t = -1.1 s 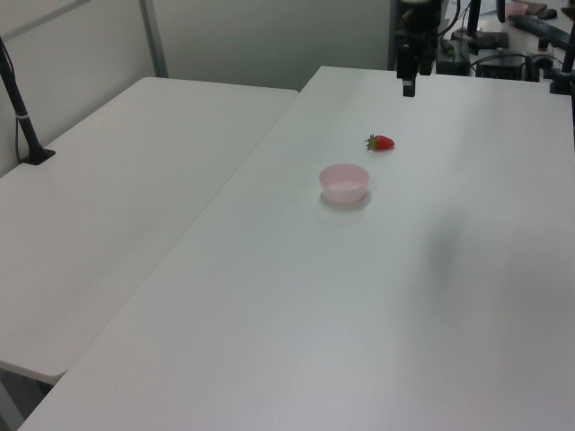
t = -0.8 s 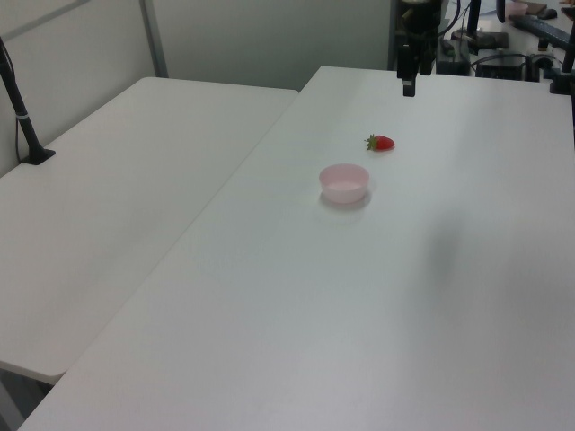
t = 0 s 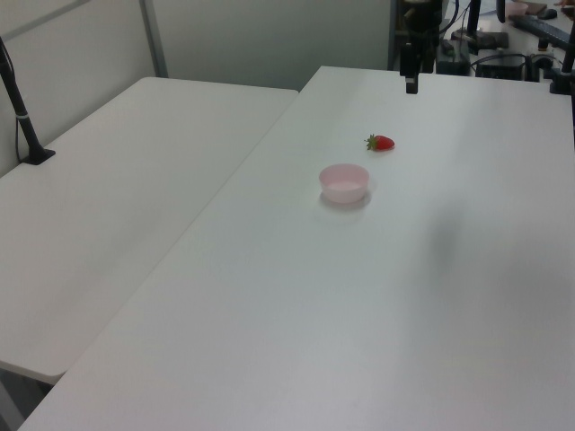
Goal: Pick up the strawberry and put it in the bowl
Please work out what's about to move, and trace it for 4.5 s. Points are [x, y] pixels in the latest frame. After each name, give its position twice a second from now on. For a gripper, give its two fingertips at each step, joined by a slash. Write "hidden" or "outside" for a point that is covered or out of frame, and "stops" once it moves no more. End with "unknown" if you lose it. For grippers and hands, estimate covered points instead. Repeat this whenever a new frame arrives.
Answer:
red strawberry: [381, 143] [381, 143] [381, 143] [381, 143] [381, 142] [368, 138] [352, 153] [348, 181] [347, 186] [347, 186]
gripper: [426, 75]/[412, 94] [420, 72]/[412, 89] [405, 96]/[401, 113] [392, 127]/[389, 141] [385, 142]/[382, 153] [373, 141]/[369, 150] [356, 153]/[352, 162] [362, 154]/[352, 171] [397, 97]/[386, 117] [428, 57]/[415, 75]

